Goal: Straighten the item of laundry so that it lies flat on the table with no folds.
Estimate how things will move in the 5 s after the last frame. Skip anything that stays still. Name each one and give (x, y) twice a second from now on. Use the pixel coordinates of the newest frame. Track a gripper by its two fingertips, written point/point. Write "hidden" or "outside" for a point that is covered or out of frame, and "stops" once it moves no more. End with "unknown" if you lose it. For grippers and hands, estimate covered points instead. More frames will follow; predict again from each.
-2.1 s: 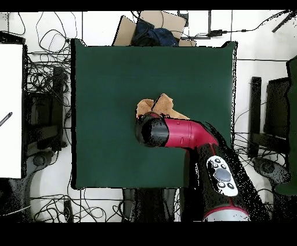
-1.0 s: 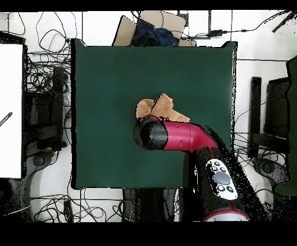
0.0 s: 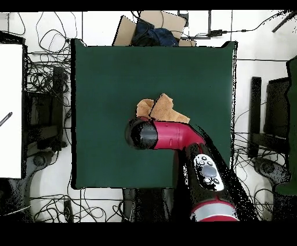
gripper: (139, 122)/(149, 121) (129, 123)/(138, 122) (128, 128)/(137, 126) (127, 131)/(136, 129) (127, 133)/(136, 131) (129, 135)/(137, 133) (129, 134)/(138, 133) (129, 134)/(138, 133) (129, 134)/(138, 133) (134, 134)/(136, 134) (136, 134)/(136, 134)

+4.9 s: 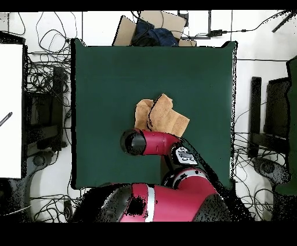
gripper: (136, 134)/(136, 134) (136, 134)/(136, 134) (136, 134)/(136, 134) (136, 134)/(136, 134) (136, 133)/(136, 133) (142, 129)/(142, 129) (143, 129)/(143, 129) (138, 132)/(144, 131) (133, 133)/(141, 132) (133, 132)/(142, 131) (132, 134)/(141, 133)

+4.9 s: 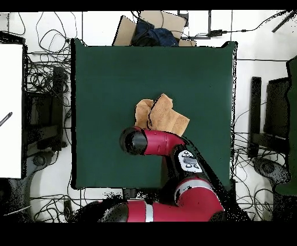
gripper: (132, 133)/(141, 132) (132, 135)/(140, 134) (133, 130)/(141, 130) (133, 130)/(141, 130) (133, 126)/(141, 125) (133, 121)/(142, 120) (132, 121)/(141, 120) (132, 118)/(141, 118) (133, 114)/(142, 114) (134, 109)/(143, 109) (134, 106)/(143, 105)

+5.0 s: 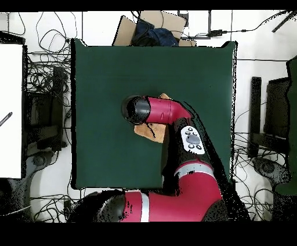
gripper: (134, 106)/(143, 105) (135, 100)/(144, 100) (136, 98)/(145, 97) (135, 101)/(144, 100) (135, 103)/(143, 103) stops

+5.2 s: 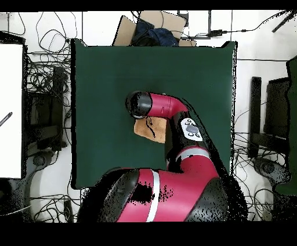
tan towel: (161, 121) (161, 121) (161, 121) (161, 121) (161, 120) (161, 119) (161, 119) (161, 119) (159, 118) (157, 116) (157, 116)
gripper: (135, 103)/(139, 103) (137, 104)/(137, 104) (137, 104)/(137, 104) (137, 103)/(137, 103) (137, 101)/(137, 101) (137, 98)/(137, 98) (136, 102)/(136, 102) (134, 103)/(134, 103) (127, 104)/(127, 104) (124, 105)/(124, 105) (124, 105)/(124, 105)

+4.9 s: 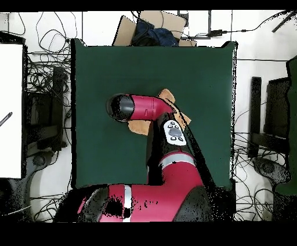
tan towel: (157, 116) (156, 116) (153, 114) (151, 114) (150, 113) (149, 113) stops
gripper: (124, 105)/(124, 105) (122, 105)/(122, 105) (115, 106)/(115, 106) (109, 107)/(109, 107) (108, 107)/(108, 107) (108, 107)/(108, 107) (108, 107)/(108, 107) (108, 107)/(108, 107) (108, 107)/(108, 107) (107, 107)/(107, 107) (104, 107)/(104, 107)

